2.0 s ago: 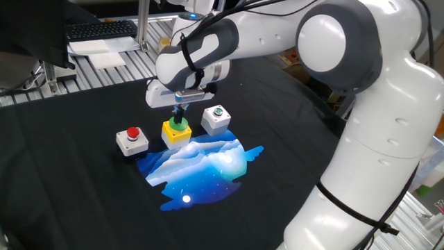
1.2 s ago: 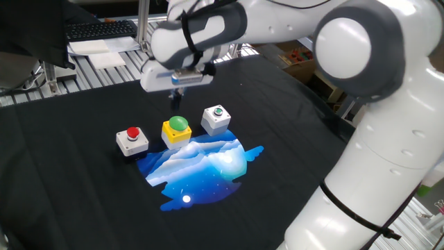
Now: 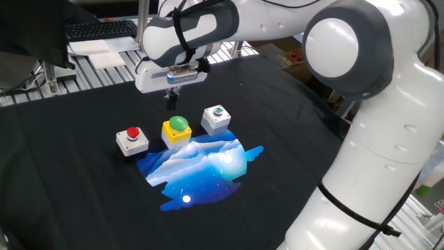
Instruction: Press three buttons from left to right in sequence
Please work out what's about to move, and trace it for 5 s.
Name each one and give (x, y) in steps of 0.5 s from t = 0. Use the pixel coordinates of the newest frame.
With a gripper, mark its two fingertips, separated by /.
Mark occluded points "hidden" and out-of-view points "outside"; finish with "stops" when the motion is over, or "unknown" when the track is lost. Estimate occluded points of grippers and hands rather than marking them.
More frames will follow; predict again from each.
gripper: (171, 110)/(171, 110) (170, 111)/(170, 111) (157, 115)/(157, 115) (139, 125)/(139, 125) (132, 130)/(132, 130) (133, 125)/(133, 125) (130, 128)/(130, 128) (131, 128)/(131, 128) (133, 127)/(133, 127) stops

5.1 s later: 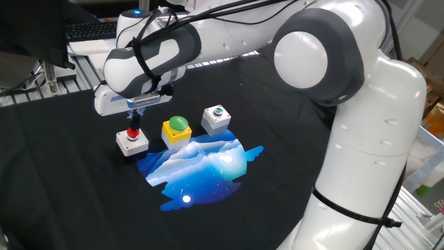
gripper: (135, 129)/(135, 129) (134, 130)/(134, 130) (134, 131)/(134, 131) (134, 132)/(134, 132) (134, 132)/(134, 132) (133, 132)/(133, 132) (132, 132)/(132, 132) (132, 132)/(132, 132) (133, 130)/(133, 130) (135, 121)/(135, 121) (142, 109)/(142, 109)

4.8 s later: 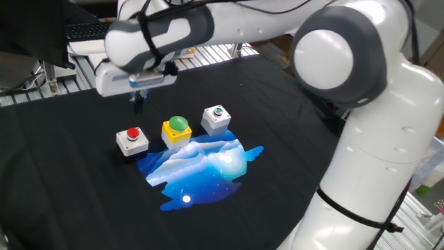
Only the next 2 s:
gripper: (139, 112)/(139, 112) (148, 104)/(148, 104) (164, 97)/(164, 97) (180, 94)/(180, 94) (189, 98)/(189, 98)

